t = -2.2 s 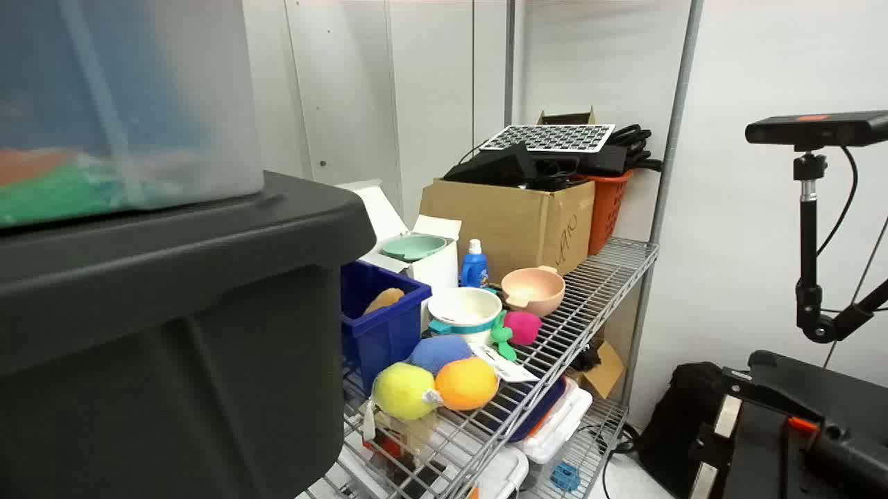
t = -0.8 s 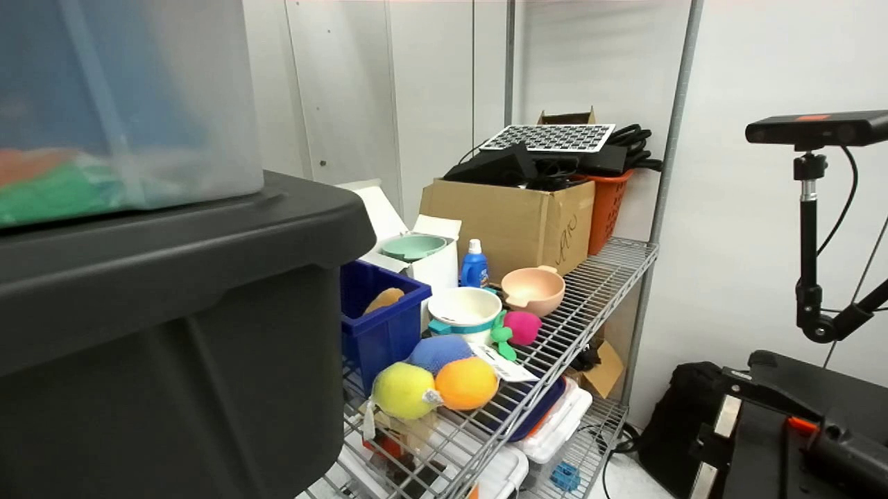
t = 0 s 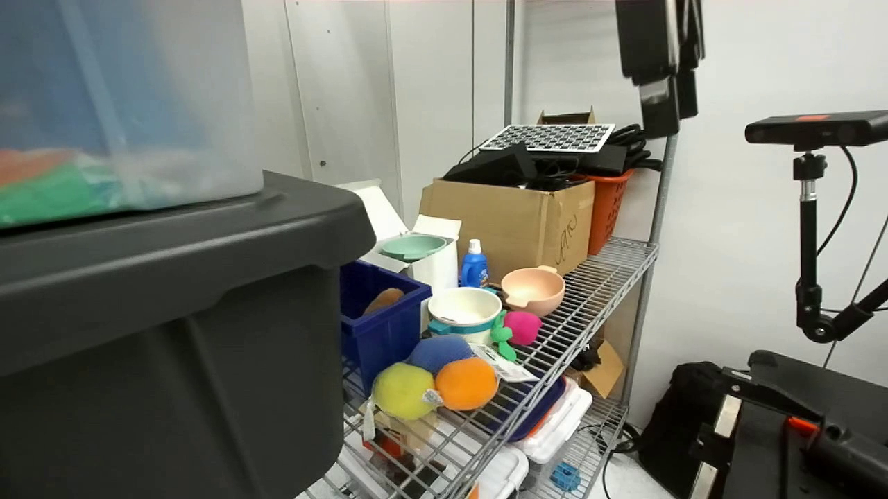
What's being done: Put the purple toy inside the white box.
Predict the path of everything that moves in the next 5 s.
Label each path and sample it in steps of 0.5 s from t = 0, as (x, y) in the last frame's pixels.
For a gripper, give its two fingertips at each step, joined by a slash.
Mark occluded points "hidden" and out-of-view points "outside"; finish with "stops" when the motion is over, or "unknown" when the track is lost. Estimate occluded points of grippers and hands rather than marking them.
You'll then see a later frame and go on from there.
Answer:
gripper: (686, 115)/(666, 133) (629, 208)/(605, 238) (602, 249)/(574, 275) (580, 237)/(558, 253) (568, 226)/(554, 248) (580, 225)/(566, 247) (572, 243)/(555, 268) (565, 272)/(547, 301) (548, 288)/(528, 318) (532, 297)/(512, 328) (533, 303)/(513, 335)

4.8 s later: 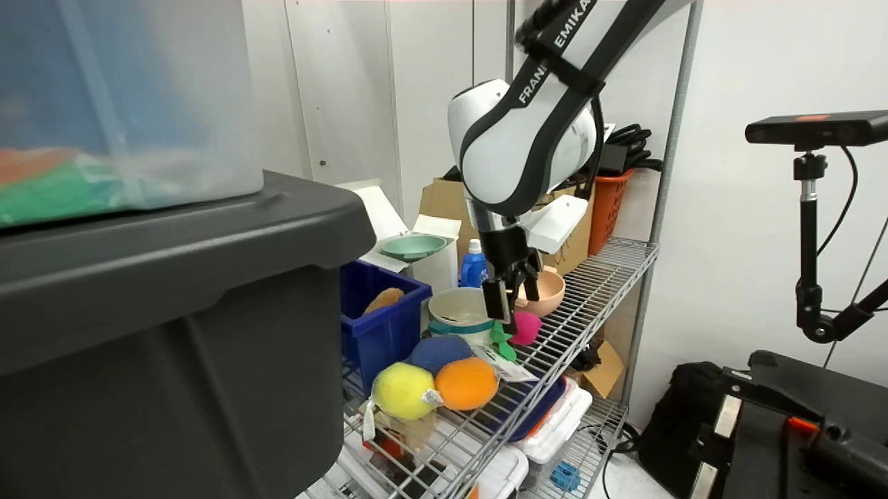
purple plush radish toy: (516, 331) (517, 331) (518, 333) (518, 333) (516, 323) (496, 294) (476, 265) (452, 242) (424, 252) (449, 279) (475, 306)
gripper: (533, 301)/(513, 332) (532, 308)/(511, 340) (529, 310)/(509, 341) (522, 322)/(512, 337) (519, 317)/(516, 321) (519, 274)/(516, 278) (507, 243)/(504, 246) (449, 237)/(445, 241) (420, 240)/(415, 244) (421, 244)/(406, 257) (426, 227)/(389, 256)

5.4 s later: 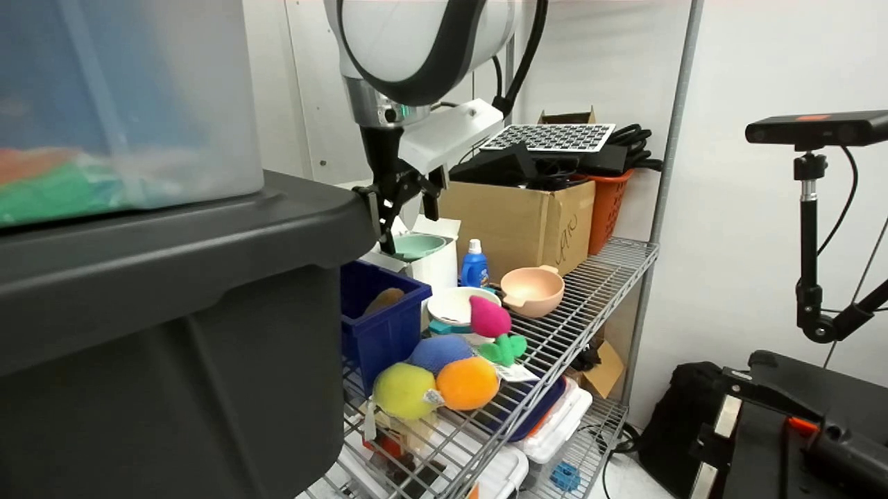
purple plush radish toy: (495, 327) (521, 339) stops
gripper: (431, 218)/(391, 249) (458, 209)/(420, 238) (510, 220)/(477, 250) (558, 257)/(530, 290) (562, 276)/(535, 310) (562, 295)/(536, 331) (545, 297)/(519, 333) (542, 299)/(516, 335) (550, 302)/(523, 337) (550, 309)/(523, 345) (542, 326)/(526, 349)

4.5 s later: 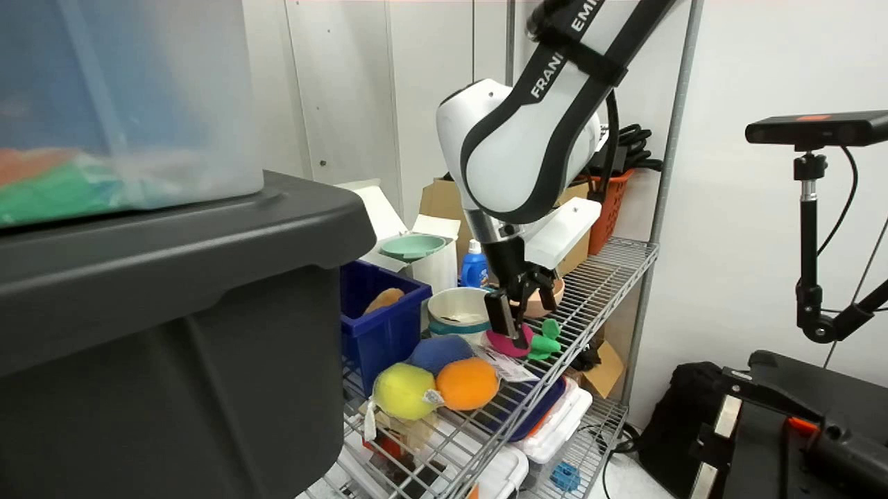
gripper: (550, 310)/(523, 345) (542, 327)/(526, 348) (528, 330)/(528, 331) (512, 301)/(512, 301) (517, 283)/(506, 295) (531, 284)/(509, 315) (528, 289)/(514, 324) (524, 293)/(514, 326) (525, 308)/(517, 342) (526, 318)/(519, 347) (525, 330)/(523, 341)

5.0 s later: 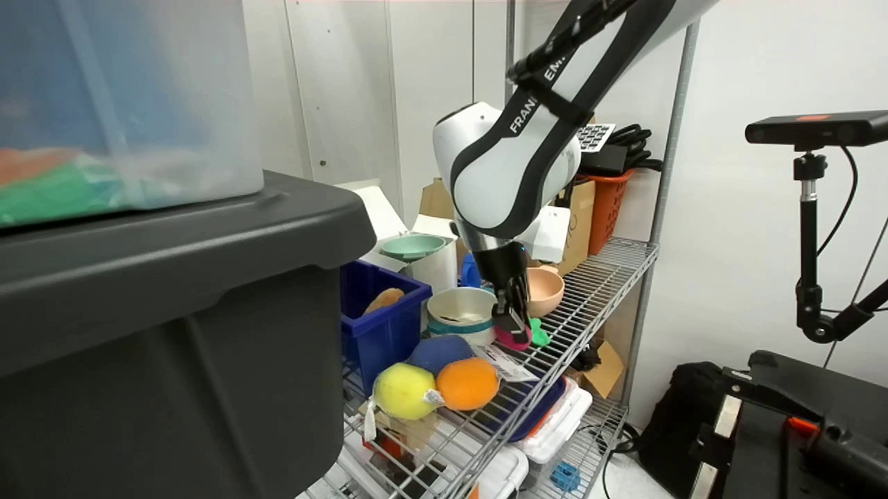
purple plush radish toy: (518, 334) (519, 331) (518, 310) (517, 287) (502, 265) (476, 244) (457, 233) (446, 229) (437, 230) (433, 235) (429, 241)
gripper: (525, 330)/(523, 341) (524, 331)/(523, 335) (526, 319)/(525, 322) (524, 288)/(523, 291) (518, 272)/(516, 275) (490, 251)/(488, 253) (460, 228)/(457, 230) (454, 220)/(450, 222) (437, 227)/(433, 230) (447, 216)/(429, 227) (464, 195)/(429, 216)

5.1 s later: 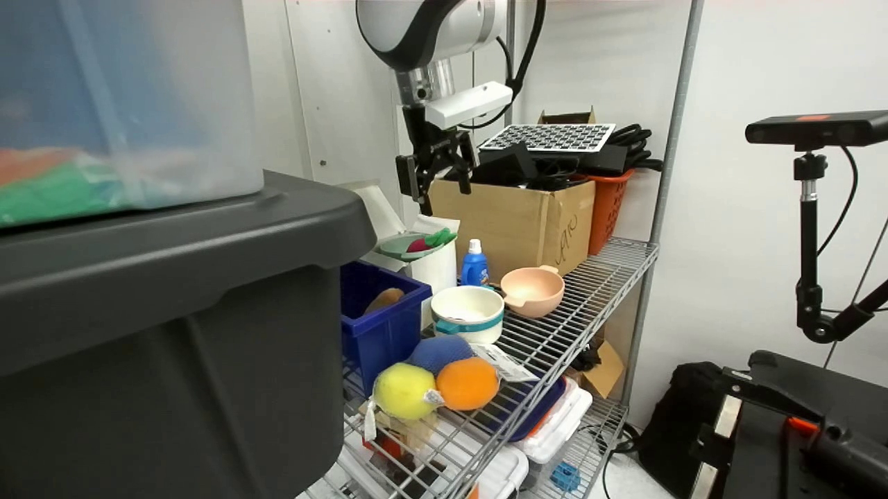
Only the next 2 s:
gripper: (466, 193)/(431, 213) (488, 193)/(453, 214) (517, 159)/(483, 178) (560, 154)/(528, 174) (635, 148)/(613, 172)

